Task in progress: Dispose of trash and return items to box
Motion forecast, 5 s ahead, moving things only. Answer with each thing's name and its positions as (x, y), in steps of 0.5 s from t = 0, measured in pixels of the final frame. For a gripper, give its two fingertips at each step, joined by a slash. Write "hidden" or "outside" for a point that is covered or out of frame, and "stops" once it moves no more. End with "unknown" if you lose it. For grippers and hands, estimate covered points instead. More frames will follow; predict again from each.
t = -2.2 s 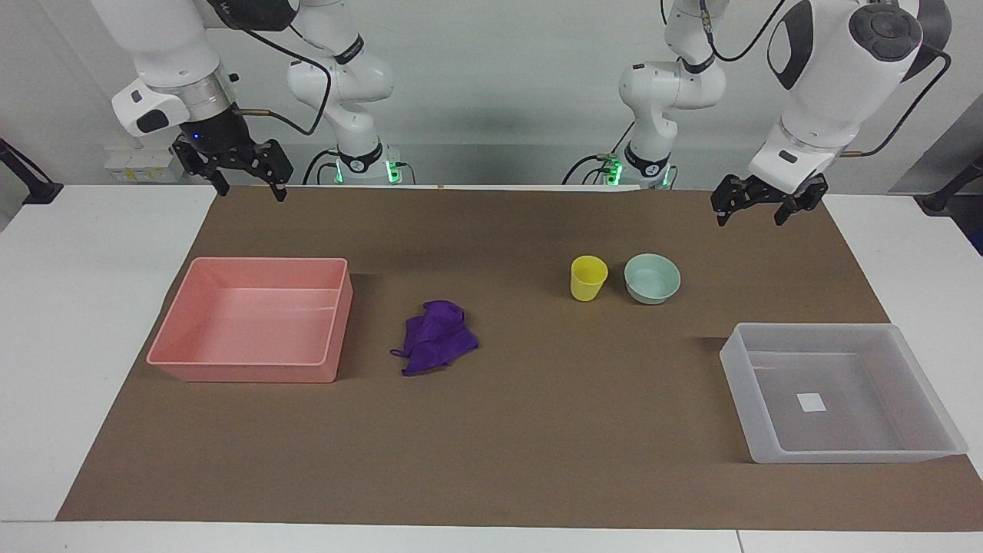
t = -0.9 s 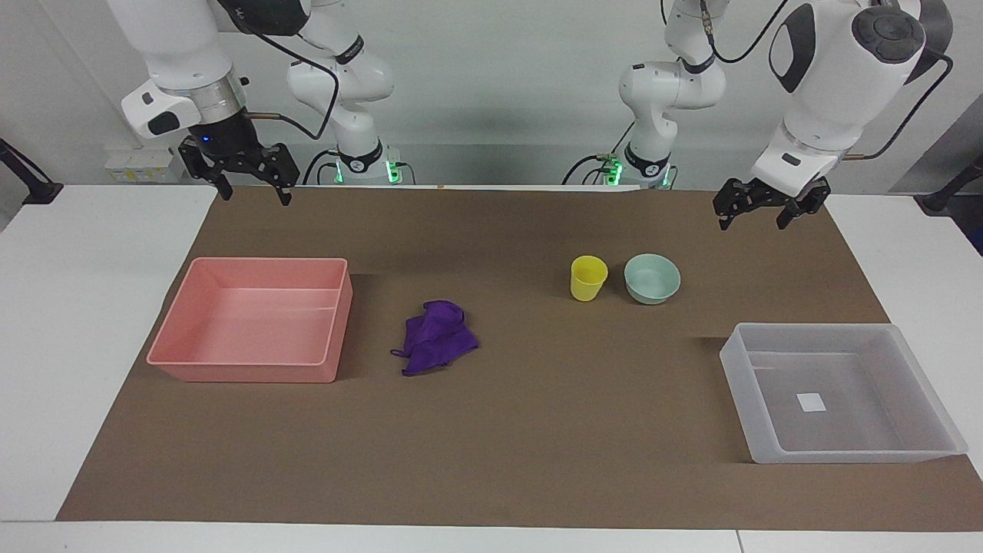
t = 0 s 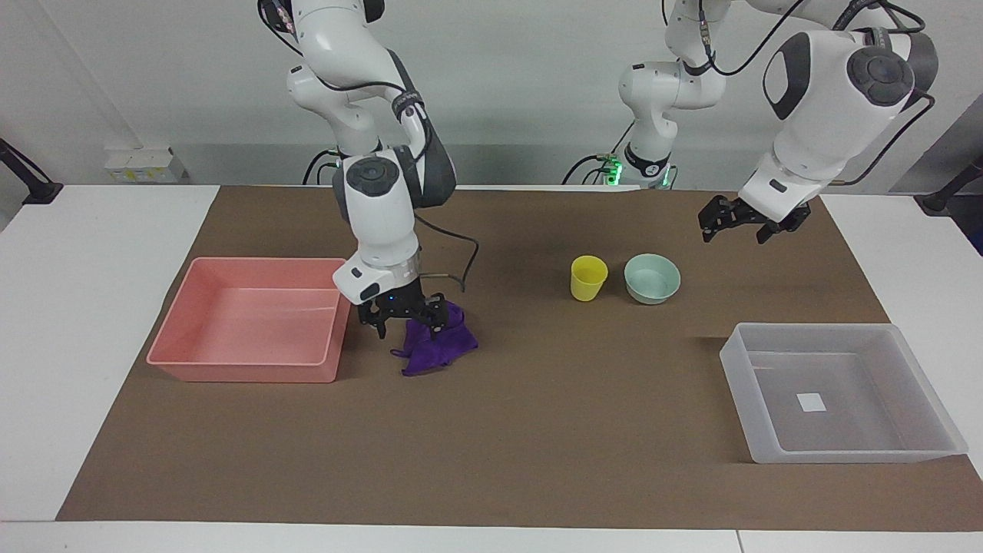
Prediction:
purple cloth: (438, 338) (438, 338) (430, 334) (388, 316) (309, 297) (257, 310) (262, 327) stops
mint green bowl: (651, 278) (651, 278) (651, 278) (651, 278) (652, 277) (661, 265) (731, 291) (791, 341) (797, 369) (792, 374) (788, 372)
robot's left gripper: (708, 239)/(758, 239) (650, 247)/(694, 248) (623, 276)/(660, 264) (625, 302)/(654, 280) (631, 295)/(637, 291) (637, 282)/(638, 281) (695, 281)/(696, 281) (771, 339)/(772, 339) (769, 359)/(771, 359) (757, 359)/(789, 361) (739, 328)/(792, 335)
robot's right gripper: (385, 335)/(431, 337) (405, 348)/(443, 349) (422, 348)/(426, 348) (392, 311)/(394, 311) (286, 295)/(288, 295) (242, 313)/(244, 313) (251, 334)/(259, 335) (244, 326)/(285, 332) (228, 277)/(277, 285) (205, 207)/(258, 215) (204, 194)/(257, 202)

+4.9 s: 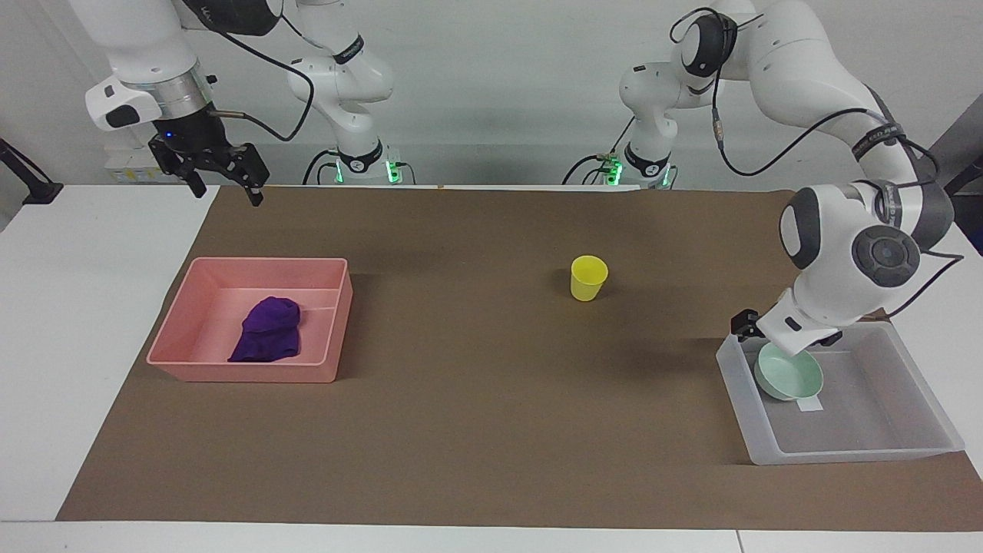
yellow cup: (588, 278) (588, 278) (588, 278) (588, 278) (589, 273) (622, 268) (761, 290) (791, 330) (794, 346) (791, 355) (791, 356)
robot's left gripper: (743, 338)/(796, 344) (657, 288)/(706, 301) (599, 266)/(639, 281) (592, 271)/(627, 284) (598, 279)/(600, 280) (636, 272)/(638, 272) (781, 293)/(783, 294) (814, 335)/(816, 336) (815, 350)/(817, 351) (799, 345)/(837, 354) (786, 277)/(836, 285)

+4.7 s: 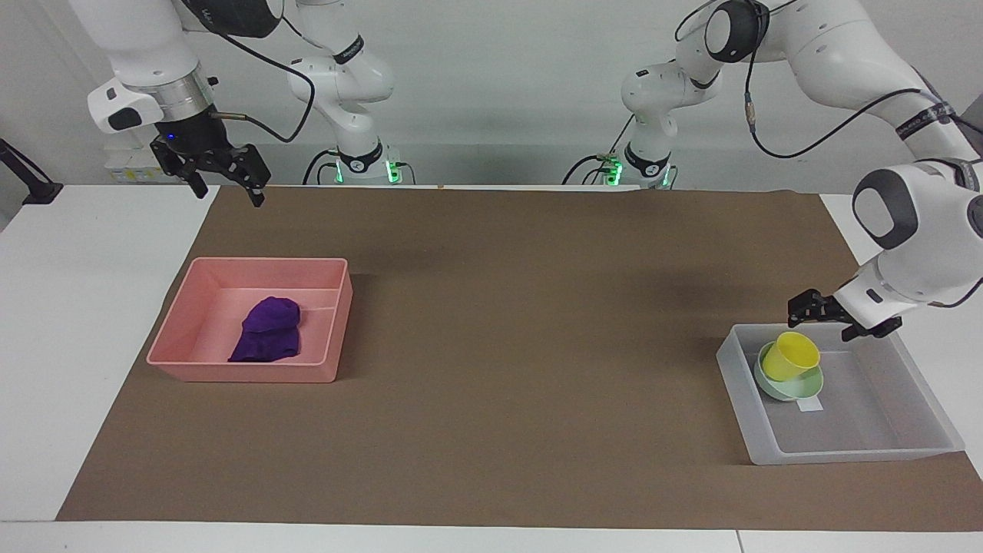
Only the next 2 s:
robot's left gripper: (794, 326)/(844, 338) (782, 247)/(833, 251) (769, 207)/(822, 209) (764, 194)/(816, 195) (759, 196)/(809, 194)

